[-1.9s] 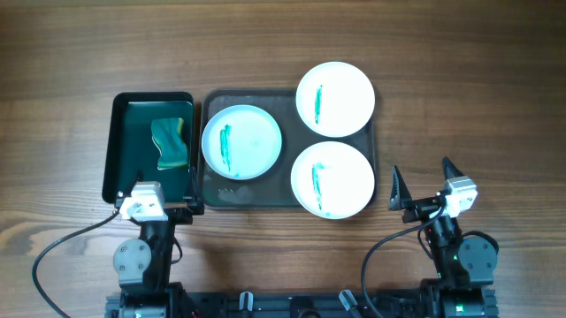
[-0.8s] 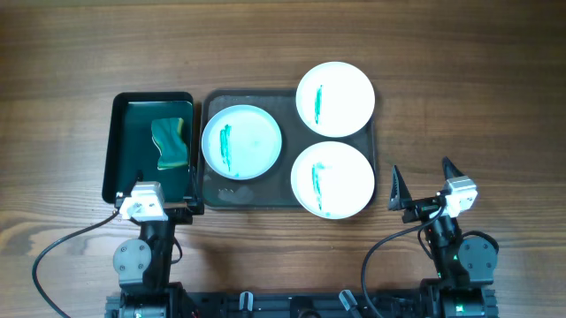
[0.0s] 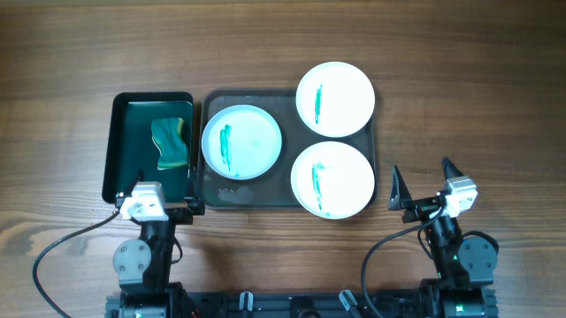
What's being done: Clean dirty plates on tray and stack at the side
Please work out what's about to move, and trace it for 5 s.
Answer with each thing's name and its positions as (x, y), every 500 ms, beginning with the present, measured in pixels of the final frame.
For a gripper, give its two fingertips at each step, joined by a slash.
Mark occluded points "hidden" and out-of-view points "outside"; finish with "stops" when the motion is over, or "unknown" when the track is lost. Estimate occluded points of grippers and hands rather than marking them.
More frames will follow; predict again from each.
green and yellow sponge: (170, 143) (170, 143) (170, 143) (170, 143) (170, 143) (170, 143) (170, 143) (171, 143) (172, 144) (173, 144) (198, 125)
robot's left gripper: (142, 170)/(190, 169) (135, 164)/(184, 161) (132, 147)/(181, 134) (146, 146)/(190, 131) (142, 136)/(187, 122) (127, 138)/(168, 121) (131, 149)/(160, 135) (155, 147)/(178, 138) (162, 148)/(181, 141) (173, 147)/(173, 147) (201, 122)/(201, 122)
robot's right gripper: (396, 167)/(443, 159) (402, 151)/(451, 145) (396, 114)/(443, 115) (345, 121)/(370, 121) (278, 118)/(293, 118) (276, 132)/(285, 132) (281, 136)/(281, 136) stops

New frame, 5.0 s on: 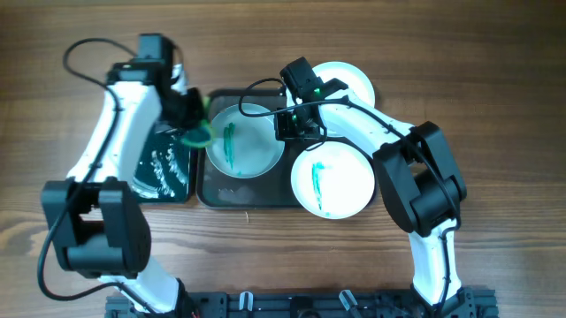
green and yellow sponge: (198, 125) (227, 142) (256, 145) (244, 158) (241, 154) (230, 141) (258, 139) (246, 135) (249, 152) (231, 141) (188, 115)
robot's left gripper: (201, 122)/(201, 122) (226, 139)/(226, 139) (255, 143)/(255, 143) (224, 140)/(225, 140) (245, 155)/(245, 155) (226, 132)/(226, 132) (259, 141)/(259, 141) (243, 132)/(243, 132) (239, 155)/(239, 155) (229, 131)/(229, 131) (178, 101)/(178, 100)

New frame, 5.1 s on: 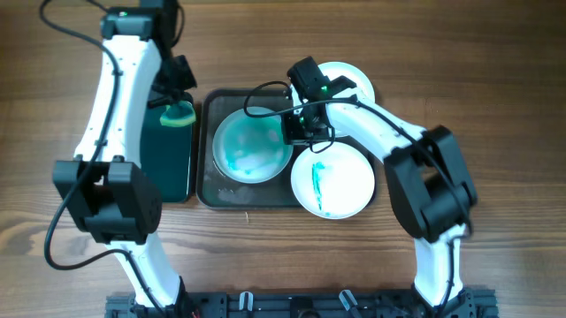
green and yellow sponge: (178, 110) (167, 111) (167, 111) (169, 110) (188, 106) (210, 102) stops
light blue plate: (253, 145) (257, 115) (264, 97) (261, 122) (337, 130) (432, 127) (422, 141) stops
white plate: (333, 180) (333, 180) (333, 180) (333, 180) (333, 180) (333, 180) (333, 180) (333, 180) (333, 180) (317, 178) (268, 161)
robot's left gripper: (172, 101)/(173, 101) (162, 102)/(162, 102) (162, 102)/(162, 102) (164, 101)/(164, 101) (195, 96)/(195, 96) (209, 92)/(209, 92) stops
robot's right gripper: (290, 140)/(290, 140) (297, 104)/(297, 104) (281, 84)/(281, 84) (287, 105)/(287, 105) (395, 88)/(396, 88) (467, 145)/(467, 145) (451, 151)/(459, 158) (379, 172)/(385, 174) (371, 187)/(377, 189) (358, 186)/(358, 186) (300, 157)/(301, 157)

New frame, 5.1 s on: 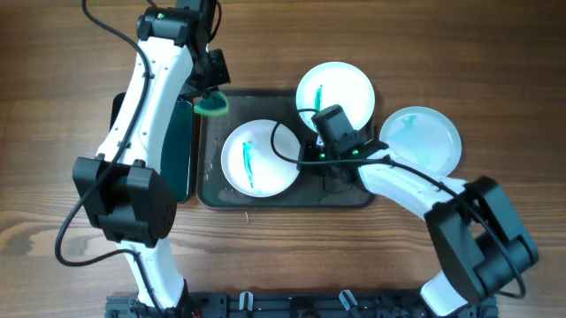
green and yellow sponge: (210, 101) (217, 113) (239, 143) (247, 157) (241, 156) (257, 150) (250, 157) (269, 153) (249, 159) (271, 156) (232, 161)
robot's left gripper: (209, 90)/(210, 90) (216, 101)/(216, 101) (247, 145)/(247, 145) (265, 156)/(265, 156) (230, 141)/(230, 141) (250, 141)/(250, 141) (257, 161)/(257, 161) (258, 144)/(258, 144) (255, 164)/(255, 164) (264, 150)/(264, 150) (224, 160)/(224, 160)

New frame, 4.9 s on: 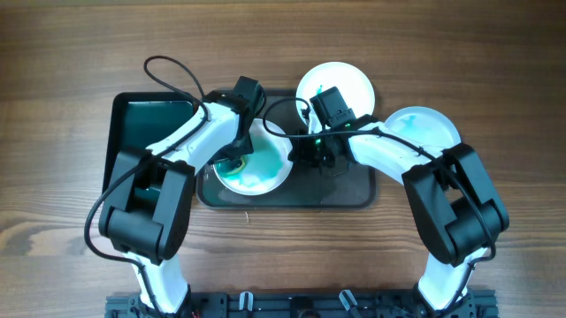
green and yellow sponge: (230, 159) (249, 154) (245, 127) (221, 119) stops
white plate: (253, 156) (257, 157) (263, 153) (279, 140) (294, 113) (304, 96) (323, 102) (366, 118) (407, 136) (422, 143) (421, 143)
robot's left gripper: (222, 158)/(223, 158) (268, 175)/(268, 175) (230, 116)/(230, 116) (221, 118)/(221, 118) stops
robot's right gripper: (290, 158)/(291, 158) (293, 158)/(294, 158) (295, 158)/(295, 158) (333, 144)/(334, 144) (344, 118)/(345, 118) (335, 97)/(336, 97) (323, 124)/(323, 124) (394, 124)/(394, 124) (478, 154)/(478, 154) (442, 123)/(456, 130) (368, 95)/(382, 98)

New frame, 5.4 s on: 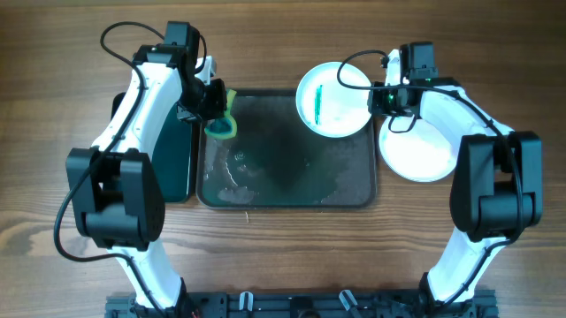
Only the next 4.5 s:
green and yellow sponge: (221, 117) (221, 117) (221, 117) (236, 134) (259, 146) (270, 146) (257, 148) (261, 146) (247, 138) (279, 137)
white plate: (335, 99) (319, 113) (272, 146) (271, 142) (271, 139) (269, 140) (263, 146) (265, 144) stops
robot's left gripper: (221, 115)/(221, 115) (221, 115)/(221, 115) (221, 115)/(221, 115) (239, 134)/(239, 134) (258, 139)/(258, 139) (269, 132)/(269, 132) (242, 160)/(242, 160) (270, 142)/(270, 142) (232, 133)/(232, 133) (270, 126)/(271, 126)
robot's right gripper: (370, 102)/(374, 102) (358, 114)/(358, 114) (305, 141)/(311, 142) (305, 143)/(305, 143) (307, 142)/(308, 142) (305, 141)/(305, 141) (296, 148)/(296, 148) (301, 145)/(302, 145) stops

